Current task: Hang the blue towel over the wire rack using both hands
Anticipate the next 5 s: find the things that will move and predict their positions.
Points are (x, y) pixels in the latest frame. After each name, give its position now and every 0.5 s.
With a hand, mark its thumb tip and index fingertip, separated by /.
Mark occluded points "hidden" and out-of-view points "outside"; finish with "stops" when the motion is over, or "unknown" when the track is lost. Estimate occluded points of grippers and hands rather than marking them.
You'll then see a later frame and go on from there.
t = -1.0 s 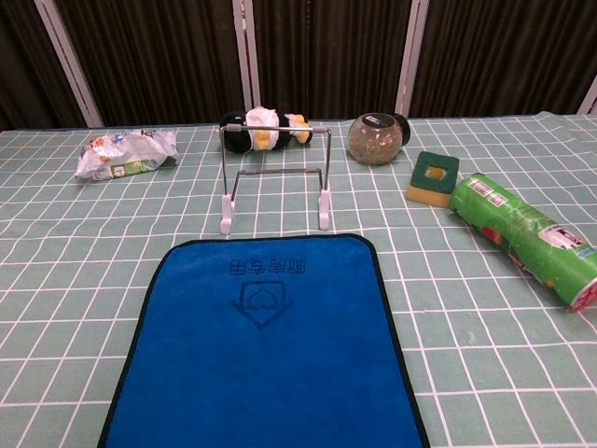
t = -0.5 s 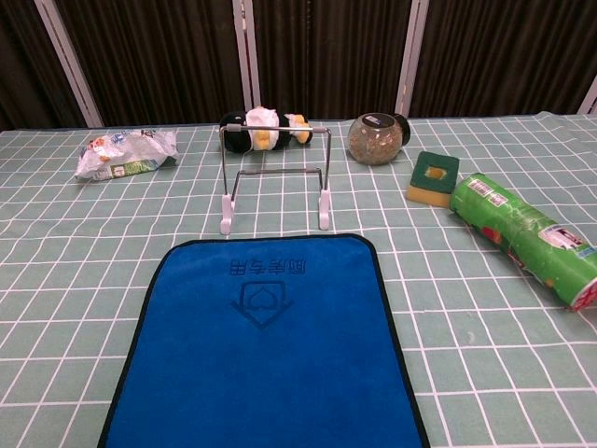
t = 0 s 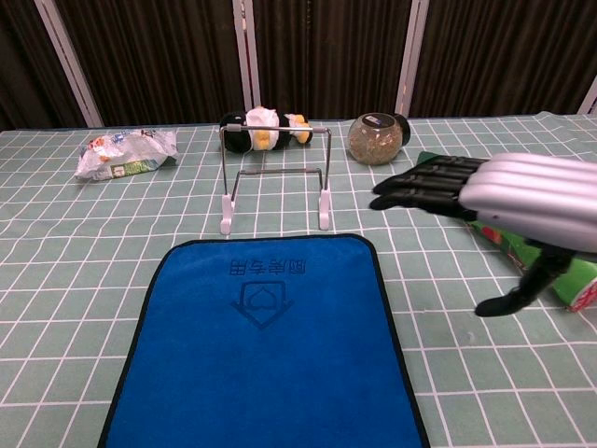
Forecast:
left robot hand: outside outside outside outside outside outside (32, 279)/(87, 204) (67, 303)/(116, 244) (114, 330)/(156, 285) (142, 348)/(180, 309) (150, 346)/(186, 310)
right robot hand: (477, 311)/(370, 205) (410, 318)/(312, 257) (408, 334)/(311, 277) (393, 336)/(301, 280) (372, 325)/(312, 293) (362, 319)/(338, 311) (355, 314)/(342, 312) (352, 315)/(338, 313) (347, 323)/(334, 320) stops

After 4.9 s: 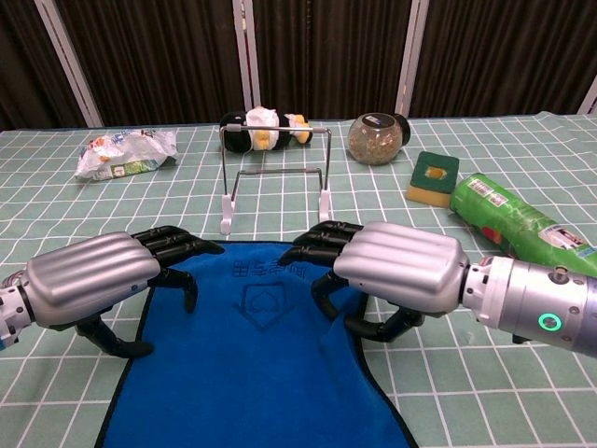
blue towel: (258, 343) (258, 343) (258, 343) (258, 343) (259, 343) (258, 342) (253, 243) (247, 130) (249, 79) (260, 126) (267, 154)
left robot hand: (152, 348)/(189, 311) (141, 337)/(174, 307) (154, 339)/(189, 309) (128, 342)/(166, 308) (150, 334)/(177, 314) (163, 318)/(178, 313) (164, 199)/(180, 188) (164, 119)/(183, 102) outside (174, 78)/(190, 62) (175, 116)/(192, 99)
right robot hand: (346, 322)/(333, 319) (347, 322)/(334, 318) (345, 321)/(333, 317) (345, 323)/(333, 320) (345, 325)/(332, 321) (345, 320)/(333, 316) (329, 185)/(314, 177) (318, 93)/(301, 83) outside (347, 71)/(336, 58) (356, 108)/(346, 96)

